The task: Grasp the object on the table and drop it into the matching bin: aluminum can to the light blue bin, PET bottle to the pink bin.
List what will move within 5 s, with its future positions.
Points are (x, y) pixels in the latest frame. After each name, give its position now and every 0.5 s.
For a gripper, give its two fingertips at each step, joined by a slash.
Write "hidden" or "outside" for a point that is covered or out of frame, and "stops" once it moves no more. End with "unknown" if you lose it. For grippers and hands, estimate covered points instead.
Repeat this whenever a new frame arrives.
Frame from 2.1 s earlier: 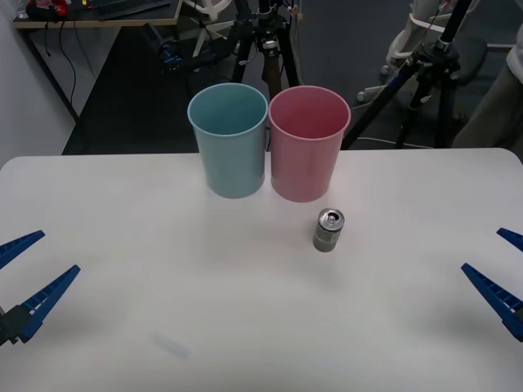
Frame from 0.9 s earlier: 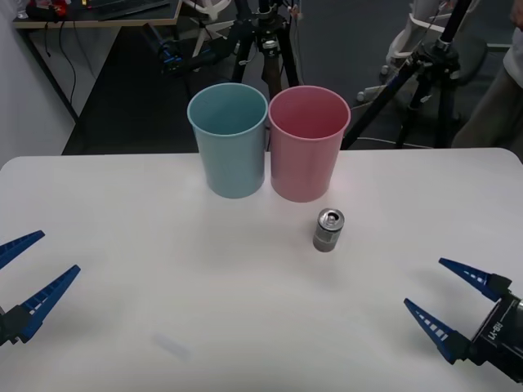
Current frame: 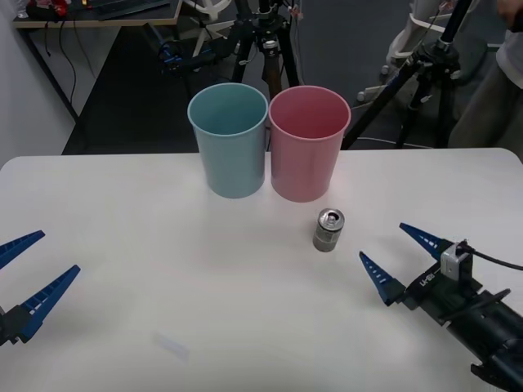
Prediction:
robot's right gripper: (367, 255)/(404, 230) (336, 255)/(372, 227) (325, 255)/(362, 228) (321, 245)/(358, 219) (315, 238)/(352, 213) (309, 233)/(348, 209) (305, 229)/(343, 207) (305, 229)/(343, 208) (305, 231)/(342, 210) (316, 226)/(331, 217) (322, 222)/(324, 221)

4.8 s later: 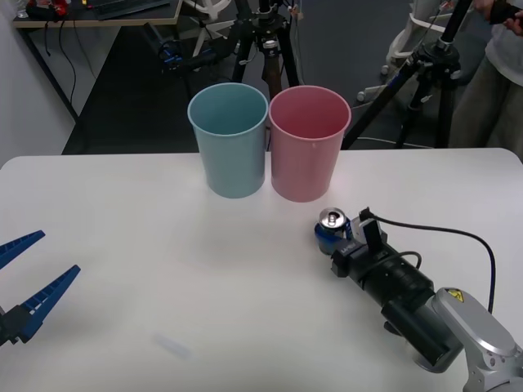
silver aluminum can: (330, 230) (331, 220) (351, 202) (381, 179) (356, 154) (307, 128) (276, 105) (254, 81) (238, 72) (231, 72) (228, 114)
robot's right gripper: (323, 222)/(325, 221) (321, 217)/(323, 216) (338, 196)/(340, 194) (379, 172)/(381, 171) (350, 135)/(353, 133) (296, 113)/(299, 111) (264, 93)/(267, 92) (245, 64)/(248, 63) (228, 57)/(232, 56) (222, 61)/(229, 59) (196, 68)/(242, 54)

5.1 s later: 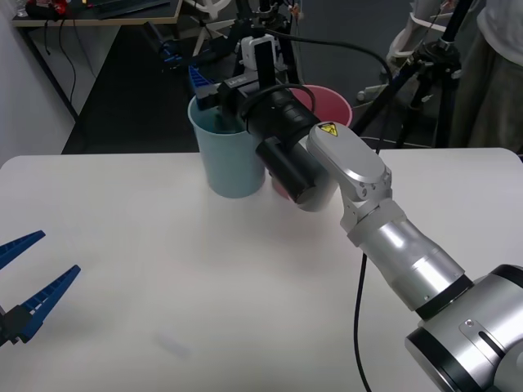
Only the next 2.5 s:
robot's right gripper: (194, 68)/(243, 53) (204, 72)/(254, 52) (262, 128)/(308, 98) (337, 190)/(377, 154) (396, 234)/(432, 198) (435, 252)/(471, 215)

